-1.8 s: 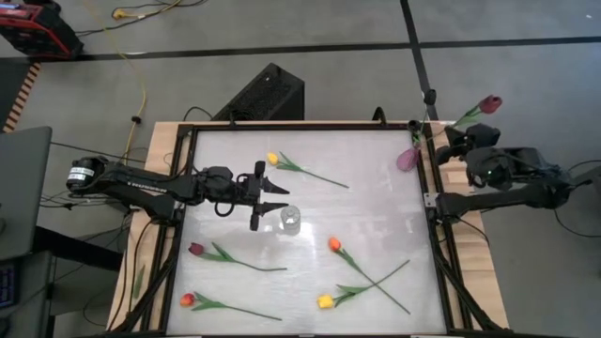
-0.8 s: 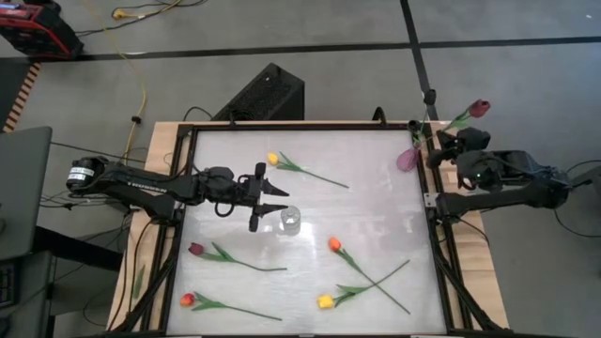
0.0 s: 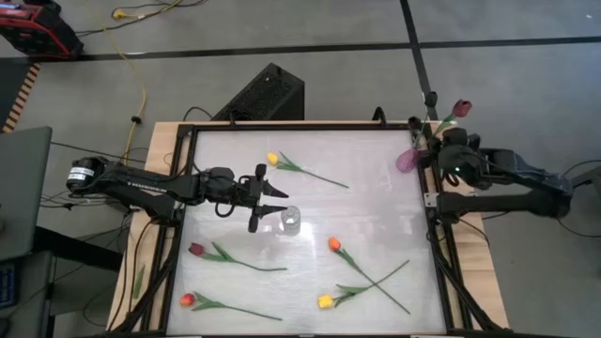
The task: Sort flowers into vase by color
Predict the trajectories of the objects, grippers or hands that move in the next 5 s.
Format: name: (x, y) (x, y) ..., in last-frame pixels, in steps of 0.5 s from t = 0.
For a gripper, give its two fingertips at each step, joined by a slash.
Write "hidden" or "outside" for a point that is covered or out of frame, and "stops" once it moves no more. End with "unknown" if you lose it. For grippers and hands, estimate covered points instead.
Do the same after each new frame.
dark red tulip: (443, 126) (439, 127) (424, 134) (419, 137) stops
dark red tulip: (231, 257) (231, 257) (231, 257) (231, 257) (231, 257) (231, 257) (231, 257) (231, 257) (232, 259) (244, 255) (251, 251)
robot's left gripper: (288, 197)/(287, 208) (288, 198)/(287, 208) (288, 199)/(287, 209) (288, 199)/(287, 209) (285, 204)/(284, 213) (263, 236)/(260, 245) (247, 258)/(243, 267) (236, 257)/(233, 265) (231, 261)/(231, 261) (248, 258)/(248, 258) (259, 249)/(259, 249)
robot's right gripper: (430, 137)/(431, 137) (429, 137)/(431, 137) (421, 140)/(432, 136) (435, 150)/(448, 144) (410, 188)/(417, 181) (395, 225)/(399, 215) (368, 277)/(371, 264) (354, 294)/(357, 281) (344, 301)/(348, 289) (328, 298)/(329, 286) (296, 263)/(294, 252)

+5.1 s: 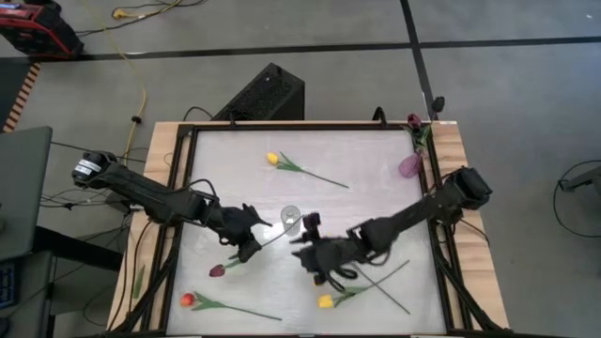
dark red tulip: (253, 250) (256, 243) (257, 238) (257, 235) (257, 234) (264, 230) (273, 219) (288, 178) (277, 182) (276, 181) (282, 180)
robot's left gripper: (261, 248)/(261, 248) (270, 236)/(270, 236) (271, 230)/(271, 230) (272, 228)/(272, 228) (272, 228)/(272, 228) (274, 217)/(274, 221) (279, 189)/(279, 196) (293, 189)/(292, 196) (292, 193)/(290, 200) (292, 189)/(291, 194) (292, 192)/(292, 192)
robot's right gripper: (293, 254)/(291, 243) (293, 237)/(291, 227) (297, 217)/(295, 208) (300, 209)/(298, 203) (299, 209)/(298, 207) (313, 224)/(313, 224) (316, 215)/(316, 215) (301, 207)/(301, 207) (297, 206)/(297, 206) (296, 204)/(296, 204) (299, 210)/(299, 203)

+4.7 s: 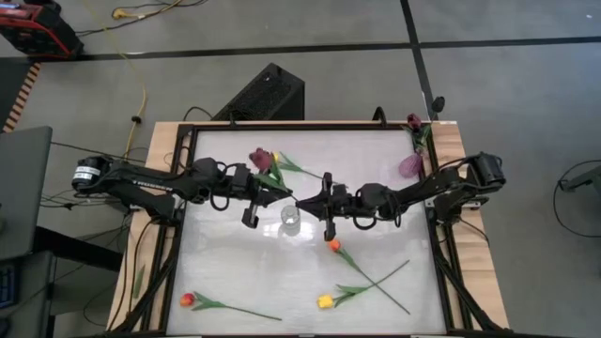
dark red tulip: (277, 180) (286, 179) (294, 178) (297, 177) (299, 180) (302, 183) (358, 166) (415, 128) (465, 83) (472, 86) (454, 104)
robot's right gripper: (296, 205)/(296, 204) (303, 211)/(303, 199) (293, 210)/(293, 196) (293, 203)/(294, 191) (293, 197)/(294, 192) (301, 196)/(301, 196) (360, 192)/(360, 192) (406, 149)/(406, 149) (444, 104)/(444, 104) (455, 112)/(455, 112) (443, 129)/(443, 129)

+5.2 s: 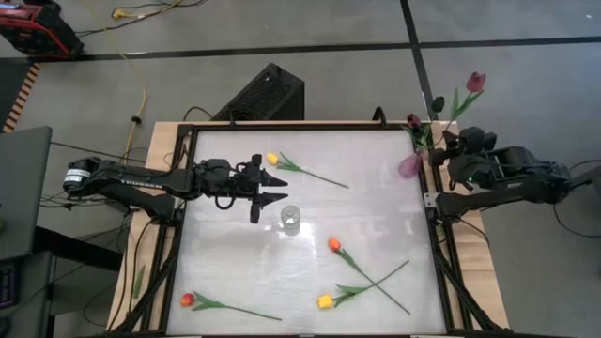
dark red tulip: (457, 107) (458, 107) (451, 111) (441, 114) (437, 117) (438, 116) (448, 108) (446, 104) (408, 112) (418, 46) (487, 64)
robot's right gripper: (445, 131)/(445, 131) (444, 130)/(444, 130) (439, 132)/(440, 132) (437, 134)/(438, 134) (437, 136)/(437, 135) (434, 135)/(434, 135) (433, 135)/(433, 135) (450, 125)/(450, 125) (393, 142)/(393, 141) (405, 80)/(406, 79) (467, 90)/(467, 90)

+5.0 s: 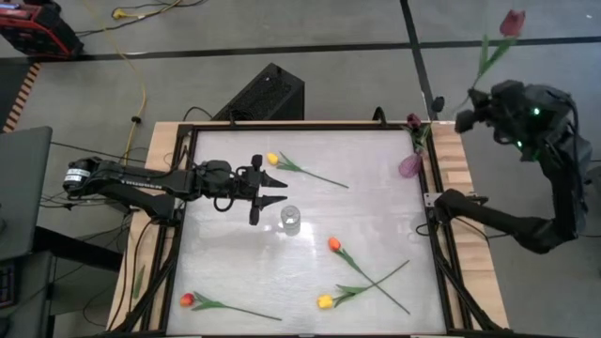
dark red tulip: (487, 64) (459, 92) (450, 99) (440, 102) (435, 102) (426, 120) (423, 125) stops
robot's left gripper: (287, 186)/(287, 196) (288, 188)/(288, 198) (290, 189)/(290, 199) (293, 191)/(293, 201) (293, 193)/(293, 203) (293, 193)/(293, 203) (293, 192)/(293, 202) (294, 192)/(294, 202) (294, 192)/(293, 202) (292, 194)/(292, 204) (285, 201)/(285, 211)
robot's right gripper: (467, 90)/(467, 90) (444, 118)/(444, 118) (436, 131)/(436, 131) (432, 130)/(432, 130) (427, 130)/(427, 130) (425, 132)/(431, 130) (432, 135)/(441, 131) (425, 133)/(426, 127) (394, 153)/(388, 144) (367, 247)/(363, 238) (361, 283)/(365, 275)

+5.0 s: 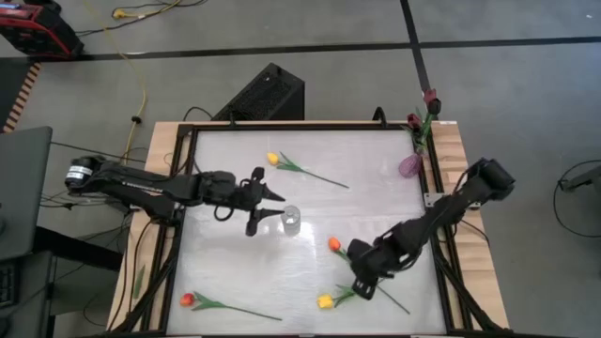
orange tulip: (362, 270) (362, 270) (362, 270) (339, 258) (316, 245) (293, 232) (287, 214) (282, 195) (292, 202) (296, 216) (297, 221)
robot's left gripper: (285, 201)/(285, 211) (269, 222)/(267, 232) (263, 231)/(261, 241) (262, 236)/(259, 246) (262, 234)/(260, 244) (265, 221)/(264, 231) (265, 221)/(264, 231) (264, 224)/(263, 234) (264, 224)/(263, 234) (264, 225)/(263, 234) (249, 268)/(243, 276)
robot's right gripper: (361, 283)/(365, 275) (362, 283)/(368, 276) (363, 282)/(368, 275) (359, 278)/(359, 278) (336, 259)/(336, 258) (283, 227)/(284, 226) (274, 199)/(275, 199) (280, 195)/(280, 195) (286, 203)/(288, 199) (305, 226)/(309, 215) (326, 282)/(328, 269)

